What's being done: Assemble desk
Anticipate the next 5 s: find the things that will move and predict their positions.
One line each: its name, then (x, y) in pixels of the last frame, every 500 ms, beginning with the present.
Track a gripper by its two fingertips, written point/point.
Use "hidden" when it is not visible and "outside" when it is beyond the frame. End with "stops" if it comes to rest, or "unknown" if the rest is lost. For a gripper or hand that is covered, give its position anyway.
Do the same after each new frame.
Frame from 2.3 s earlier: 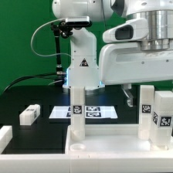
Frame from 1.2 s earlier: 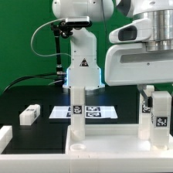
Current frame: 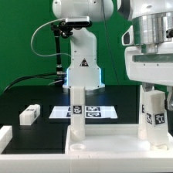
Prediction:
white desk leg: (156, 120) (156, 120) (156, 120) (158, 120) (161, 120) stops
gripper: (156, 105)/(169, 108) (139, 104)/(171, 105) (144, 104)/outside (151, 106)/outside (155, 105)/(170, 106) (162, 105)/(169, 108) (154, 103)/outside (149, 106)/outside (148, 108)/outside (156, 107)/(171, 107) (156, 106)/(170, 108)

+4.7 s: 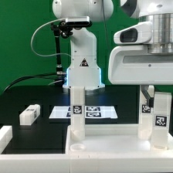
gripper: (155, 107)/(171, 107) (157, 106)/(167, 109) (159, 107)/(167, 110) (148, 105)/outside (141, 108)/outside (150, 110)/outside (153, 110)/(168, 111) (155, 109)/(160, 112) (154, 108)/(168, 113) (153, 107)/outside (147, 109)/outside

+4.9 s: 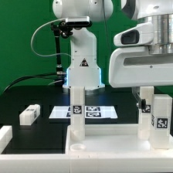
white desk leg: (161, 122) (160, 122) (160, 122) (160, 122) (160, 123) (160, 123) (160, 123) (160, 123) (160, 123) (161, 124) (157, 124)
white desk top: (121, 142) (121, 142) (121, 142) (121, 142) (121, 142) (121, 142) (121, 142) (121, 142) (121, 142) (121, 142) (114, 139)
gripper: (147, 108)/outside (151, 108)/outside (155, 108)/(169, 110) (156, 107)/(161, 110) (161, 107)/(160, 112) (158, 105)/(171, 112) (152, 105)/outside (150, 114)/outside (155, 115)/(170, 115) (162, 114)/(166, 118) (161, 115)/(160, 119)

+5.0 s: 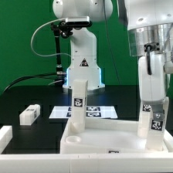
gripper: (161, 115)/(160, 119) (161, 100)/(162, 106) (155, 85)/(156, 88) (153, 85)/(155, 88) (101, 68)/(111, 64) (89, 64)/(108, 57) (45, 78)/(71, 74) (18, 92)/(45, 88) (13, 101)/(39, 98) (15, 103)/(39, 99) (7, 113)/(31, 112)

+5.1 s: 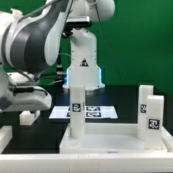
white desk leg: (30, 115) (30, 115) (30, 115) (29, 115) (31, 109) (34, 89) (34, 85) (32, 89) (39, 94) (54, 98) (69, 101)
gripper: (7, 113)/(31, 112) (9, 114)/(32, 113) (13, 117)/(35, 117) (19, 117)/(29, 117) (21, 110)/(31, 110) (23, 90)/(33, 90) (28, 91)/(40, 91) (23, 76)/(36, 77) (42, 56)/(57, 55) (53, 61)/(68, 61) (63, 76)/(77, 76)

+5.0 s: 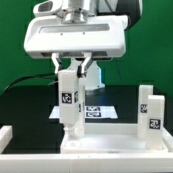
white desk leg: (69, 101) (73, 109) (75, 115) (74, 117) (73, 119) (72, 119) (70, 118) stops
gripper: (63, 76)/(77, 76) (68, 82)/(83, 83) (69, 89)/(84, 90) (68, 93)/(82, 94) (68, 97)/(82, 98) (60, 97)/(90, 99) (59, 97)/(91, 99) (51, 91)/(83, 92) (53, 88)/(85, 88) (54, 99)/(86, 99) (61, 103)/(81, 104)

